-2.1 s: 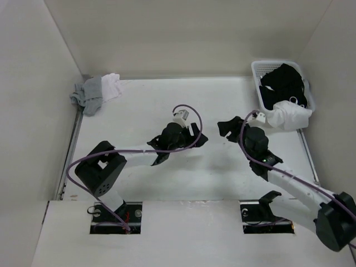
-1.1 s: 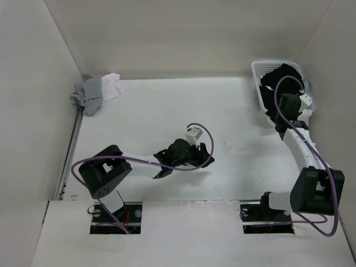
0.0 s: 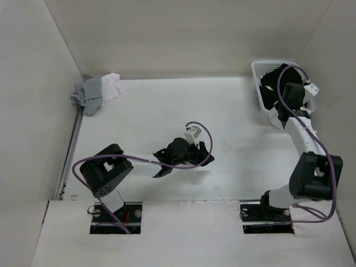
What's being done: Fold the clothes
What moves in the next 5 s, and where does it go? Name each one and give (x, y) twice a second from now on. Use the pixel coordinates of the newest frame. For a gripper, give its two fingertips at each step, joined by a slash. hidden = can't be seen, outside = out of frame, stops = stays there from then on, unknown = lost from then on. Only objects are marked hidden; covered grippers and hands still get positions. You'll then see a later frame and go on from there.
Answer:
white tank top: (290, 115) (231, 105) (200, 125) (187, 137) (188, 137) (190, 132) (184, 131) (179, 127) (183, 71) (189, 126) (189, 136)
robot's left gripper: (207, 155)/(214, 158) (181, 140)/(188, 140) (144, 134)/(152, 130) (161, 147)/(168, 145) (167, 150)/(170, 149) (162, 123)/(163, 123) (136, 87)/(136, 86) (144, 85)/(145, 84) (134, 50)/(135, 49) (150, 134)/(151, 132) (152, 153)/(154, 150)
robot's right gripper: (284, 105)/(284, 105) (246, 72)/(246, 72) (194, 148)/(198, 148) (201, 158)/(207, 158) (206, 155)/(206, 155) (215, 135)/(215, 135) (269, 104)/(269, 104) (226, 91)/(226, 91) (228, 48)/(228, 48) (221, 140)/(221, 140) (216, 162)/(216, 162)

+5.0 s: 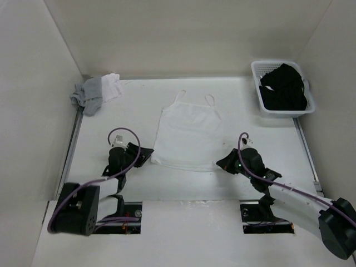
white tank top: (189, 136) (189, 136) (188, 136) (187, 135) (186, 132) (187, 127) stops
robot's left gripper: (150, 153)/(152, 150) (144, 161)/(151, 156) (149, 160)/(151, 159) (148, 159)/(149, 158) (153, 121)/(154, 120) (157, 106)/(159, 105) (151, 117)/(155, 113) (150, 137)/(154, 134) (152, 135)/(154, 134) stops
robot's right gripper: (217, 162)/(217, 162) (217, 161)/(217, 161) (217, 161)/(217, 161) (214, 172)/(214, 172) (225, 137)/(225, 137) (223, 115)/(223, 115) (220, 117)/(223, 120) (217, 139)/(220, 141) (219, 145)/(219, 145) (214, 142)/(219, 144) (216, 141)/(218, 142)

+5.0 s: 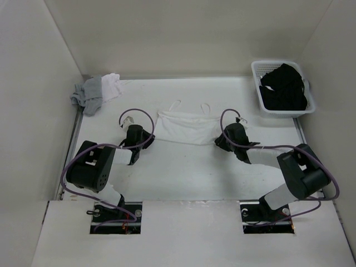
white tank top: (187, 127) (186, 128) (182, 145) (182, 160) (183, 152) (183, 141) (182, 142) (181, 147) stops
robot's left gripper: (153, 137)/(154, 135) (152, 139)/(153, 138) (140, 126)/(141, 125) (140, 137)/(142, 136) (149, 118)/(150, 117) (148, 124)/(149, 123) (145, 144)/(146, 143) (141, 145)/(144, 143) (156, 140)/(159, 138) (153, 140)/(156, 138) (149, 134)/(153, 131)
robot's right gripper: (216, 141)/(219, 142) (219, 141)/(219, 141) (227, 144)/(227, 144) (224, 146)/(224, 146) (219, 121)/(219, 121) (220, 129)/(220, 129) (218, 150)/(218, 150) (216, 148)/(216, 148) (214, 140)/(214, 140) (215, 141)/(220, 144) (210, 146)/(215, 149)

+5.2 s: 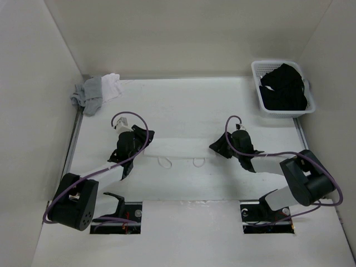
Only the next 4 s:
robot's left gripper: (149, 134)/(153, 131) (151, 132)/(155, 129) (154, 134)/(158, 132) (151, 136)/(155, 133) (152, 137)/(156, 134) (179, 136)/(184, 134) (170, 141)/(177, 138) (159, 139)/(169, 137) (143, 143)/(154, 138)
robot's right gripper: (210, 146)/(214, 149) (217, 149)/(217, 149) (221, 140)/(221, 140) (188, 132)/(188, 132) (172, 140)/(176, 141) (197, 143)/(197, 143) (198, 142)/(200, 143) (203, 122)/(215, 125) (222, 125)/(235, 131)

